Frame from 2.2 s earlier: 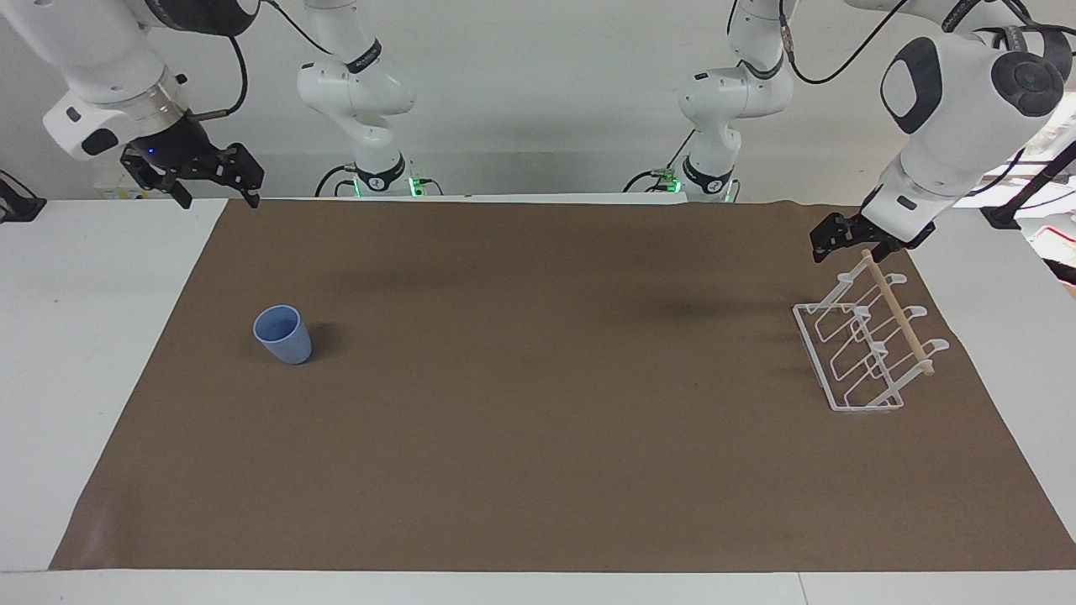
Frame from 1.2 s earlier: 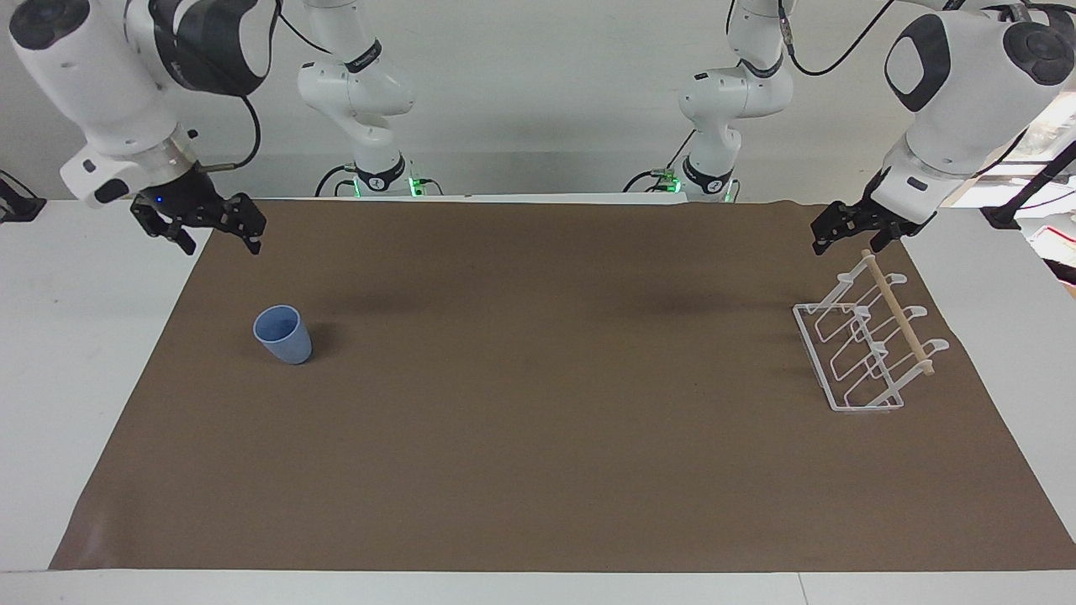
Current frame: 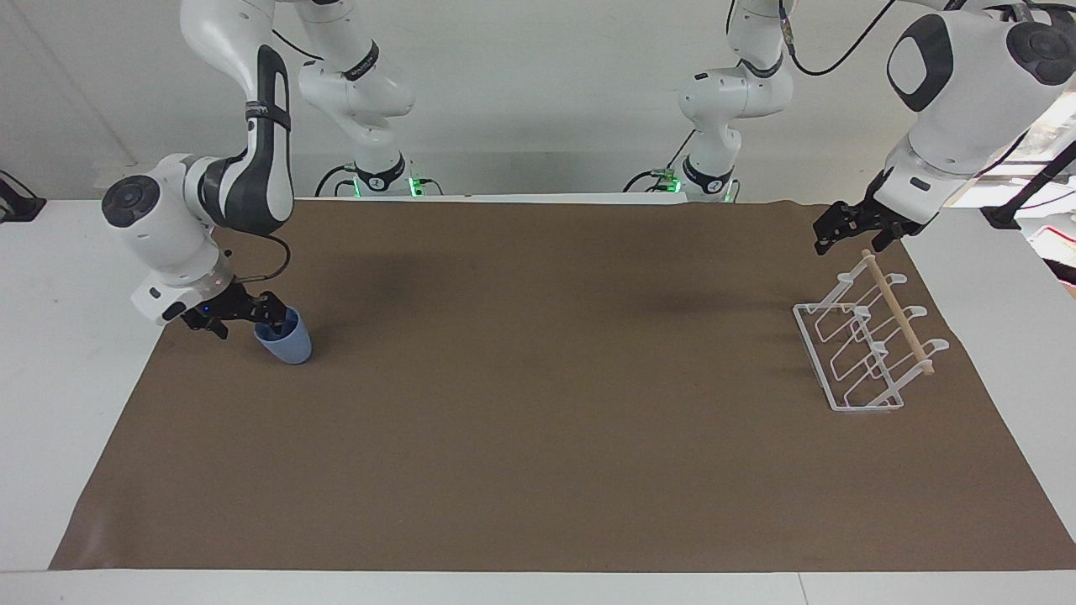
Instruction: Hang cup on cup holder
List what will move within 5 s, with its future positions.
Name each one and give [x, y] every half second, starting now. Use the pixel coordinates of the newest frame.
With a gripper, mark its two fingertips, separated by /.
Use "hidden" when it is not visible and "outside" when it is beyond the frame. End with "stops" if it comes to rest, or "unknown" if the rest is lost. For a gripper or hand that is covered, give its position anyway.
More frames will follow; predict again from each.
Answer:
blue plastic cup: [282, 334] [281, 333] [282, 325] [385, 293] [503, 258] [584, 237] [614, 233] [617, 232] [618, 233] [644, 241] [720, 254]
robot's left gripper: [822, 250]/[876, 247] [822, 250]/[876, 247] [821, 248]/[874, 245] [803, 252]/[847, 238] [738, 252]/[754, 217] [698, 253]/[688, 208] [645, 255]/[640, 208] [634, 260]/[630, 216] [633, 262]/[631, 230] [651, 266]/[649, 234] [730, 272]/[730, 240]
robot's right gripper: [229, 335]/[278, 330] [252, 336]/[269, 334] [263, 331]/[266, 330] [369, 304]/[372, 302] [493, 266]/[495, 264] [571, 250]/[573, 249] [599, 243]/[601, 241] [600, 245]/[603, 243] [599, 247]/[601, 246] [571, 264]/[597, 243] [390, 306]/[426, 288]

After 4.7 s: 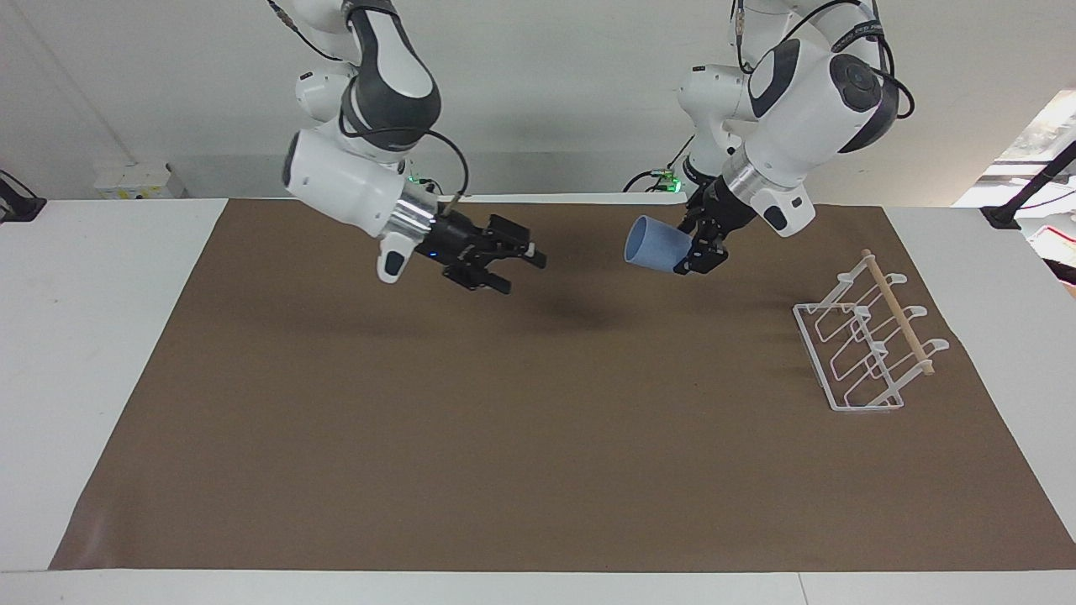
blue plastic cup: [659, 245] [762, 260] [839, 289] [886, 309] [893, 325] [873, 342] [861, 357] stops
robot's left gripper: [679, 271]/[678, 238] [775, 276]/[773, 243] [862, 309]/[860, 269] [908, 330]/[898, 289] [913, 342]/[901, 303] [889, 359]/[878, 323] [871, 369]/[856, 321] [833, 370]/[823, 320] [793, 323]/[806, 275] [828, 292]/[872, 262] [823, 258]/[878, 249]
robot's right gripper: [511, 288]/[543, 264] [316, 303]/[362, 289] [191, 217]/[258, 218] [199, 209]/[264, 209] [199, 203]/[263, 203] [206, 195]/[269, 194] stops

